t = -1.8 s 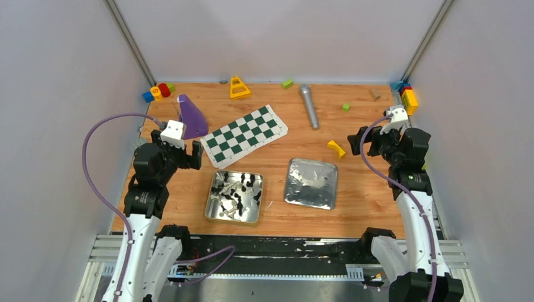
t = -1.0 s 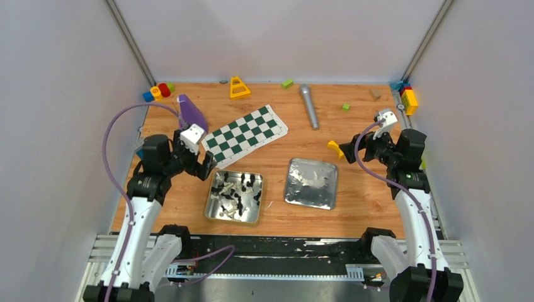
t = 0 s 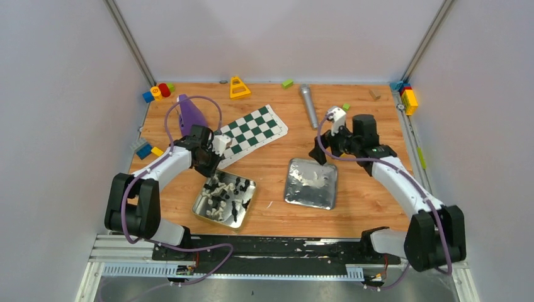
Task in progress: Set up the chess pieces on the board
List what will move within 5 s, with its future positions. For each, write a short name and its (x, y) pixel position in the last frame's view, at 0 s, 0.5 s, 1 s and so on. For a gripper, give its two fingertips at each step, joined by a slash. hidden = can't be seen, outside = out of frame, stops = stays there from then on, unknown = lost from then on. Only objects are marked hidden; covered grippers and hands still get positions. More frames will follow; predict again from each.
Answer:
green and white chessboard mat: (244, 136) (244, 136) (244, 136) (251, 137) (261, 138) (261, 138) (261, 138) (261, 138) (269, 142) (278, 146) (280, 147)
metal tin of chess pieces: (224, 199) (215, 193) (208, 188) stops
square silver tin lid: (311, 184) (311, 184) (311, 184) (311, 184) (313, 187) (326, 194) (335, 197) stops
black chess piece: (238, 181) (226, 175) (216, 170) (216, 170) (216, 170) (216, 170) (216, 170) (216, 170) (216, 170) (216, 170) hidden
black chess piece: (236, 191) (226, 185) (217, 179) stops
robot's left gripper: (212, 174)/(213, 175) (190, 169)/(191, 170) (178, 165)/(190, 169) (176, 149)/(190, 154) (181, 147)/(195, 152) (181, 145)/(196, 151) (178, 145)/(196, 155) (179, 145)/(198, 155) (179, 144)/(199, 154) (200, 144)/(215, 157) (244, 144)/(251, 163)
robot's right gripper: (309, 154)/(325, 141) (271, 140)/(284, 126) (259, 141)/(268, 130) (275, 139)/(275, 138) (287, 170)/(292, 163) (290, 183)/(294, 175) (297, 163)/(307, 148) (273, 146)/(284, 132) (283, 141)/(283, 140) (294, 142)/(294, 142) (290, 133)/(290, 133)

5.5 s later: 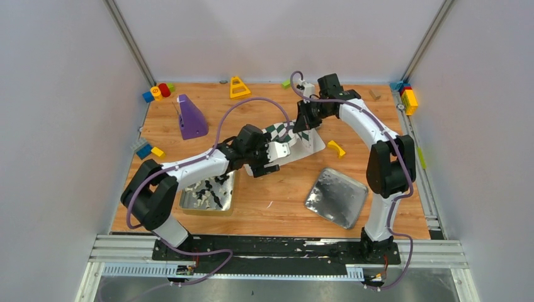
green and white chessboard mat: (283, 148) (286, 144) (276, 131) (278, 150) (277, 172) (274, 183) (276, 182) (276, 175) stops
robot's left gripper: (264, 149)/(269, 169) (267, 143)/(271, 152) (264, 103)/(264, 103) (260, 148)/(260, 148) (259, 187)/(259, 187) (249, 194)/(246, 203) (251, 174)/(249, 199) (247, 161)/(249, 186) (243, 153)/(249, 176) stops
robot's right gripper: (294, 131)/(294, 131) (295, 129)/(295, 129) (298, 102)/(298, 102) (298, 144)/(298, 144) (300, 178)/(301, 177) (302, 164)/(308, 158) (302, 169)/(306, 166) (297, 149)/(299, 147) (310, 143)/(320, 137) (331, 191)/(339, 183) (352, 198)/(360, 191)

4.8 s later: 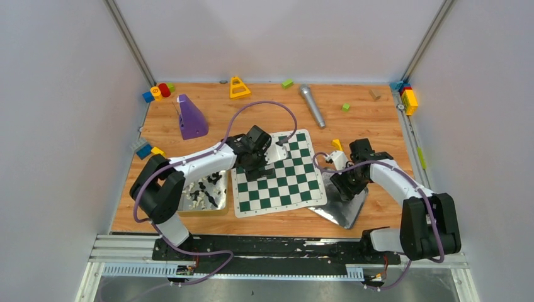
square silver tin lid: (336, 198) (345, 196) (352, 194) (352, 194) (352, 194) (352, 194) (352, 194) (352, 194) (354, 193) (362, 188) (363, 188)
robot's left gripper: (250, 153)/(255, 174) (239, 152)/(248, 171) (238, 148)/(247, 167) (231, 138)/(243, 158) (232, 144)/(242, 165) (235, 149)/(243, 170) (250, 169)/(251, 191) (244, 168)/(244, 190) (240, 168)/(241, 190) (240, 163)/(243, 186) (219, 138)/(232, 158)
robot's right gripper: (343, 199)/(350, 191) (366, 194)/(375, 188) (344, 161)/(354, 153) (299, 145)/(304, 142) (300, 141)/(304, 139) (302, 139)/(311, 137) (326, 158)/(335, 154) (345, 193)/(353, 188) (368, 196)/(376, 192) (378, 177)/(387, 173) (336, 151)/(345, 144)

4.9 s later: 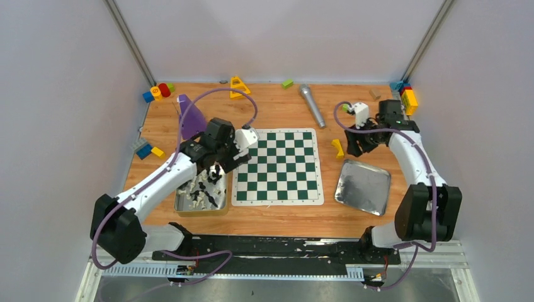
robot's left gripper: (223, 141)/(235, 162) (194, 134)/(213, 148) (186, 138)/(206, 152) (193, 145)/(210, 161) (252, 165)/(254, 188) (272, 184)/(270, 205) (275, 192)/(271, 212) (270, 194)/(267, 214) (266, 179)/(265, 202) (218, 154)/(228, 171) (209, 162)/(216, 169)
robot's right gripper: (347, 152)/(356, 145) (293, 157)/(298, 152) (294, 157)/(299, 151) (294, 156)/(301, 148) (296, 147)/(305, 141) (293, 148)/(300, 143) (294, 145)/(301, 140) (297, 148)/(304, 143) (300, 139)/(308, 133) (307, 152)/(314, 146) (307, 155)/(314, 149)

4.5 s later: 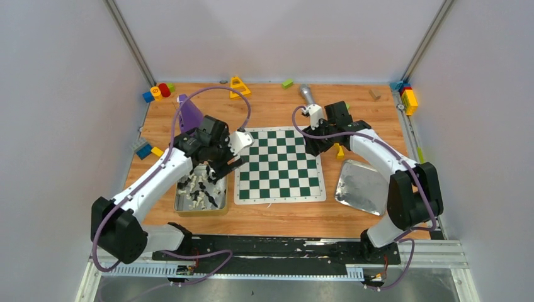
black chess piece: (209, 170) (209, 170) (209, 170) (209, 171) (209, 170) (209, 165) hidden hidden (244, 194) stops
robot's left gripper: (221, 153)/(230, 172) (209, 161)/(216, 169) (210, 168)/(215, 173) (212, 171)/(216, 175) (213, 172)/(214, 173) (213, 162)/(214, 163) (240, 184)/(240, 185) (245, 190)/(245, 191) (245, 192)/(245, 193) (242, 181)/(246, 198) (215, 163)/(224, 178)

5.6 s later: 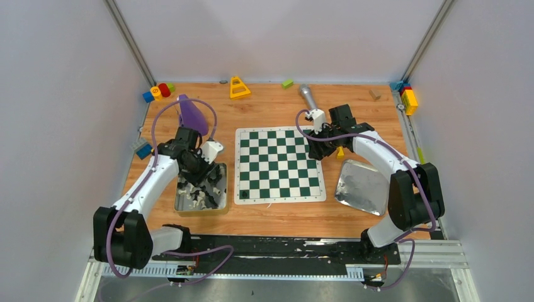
black chess piece: (210, 179) (210, 179) hidden hidden hidden hidden hidden (244, 184) stops
robot's left gripper: (195, 177)/(203, 184) (201, 184)/(205, 188) (202, 182)/(206, 186) (203, 184)/(204, 185) (205, 176)/(205, 176) (246, 180)/(247, 181) (249, 182)/(249, 183) (246, 184)/(246, 185) (245, 182)/(246, 186) (241, 174)/(244, 185) (212, 153)/(218, 164)

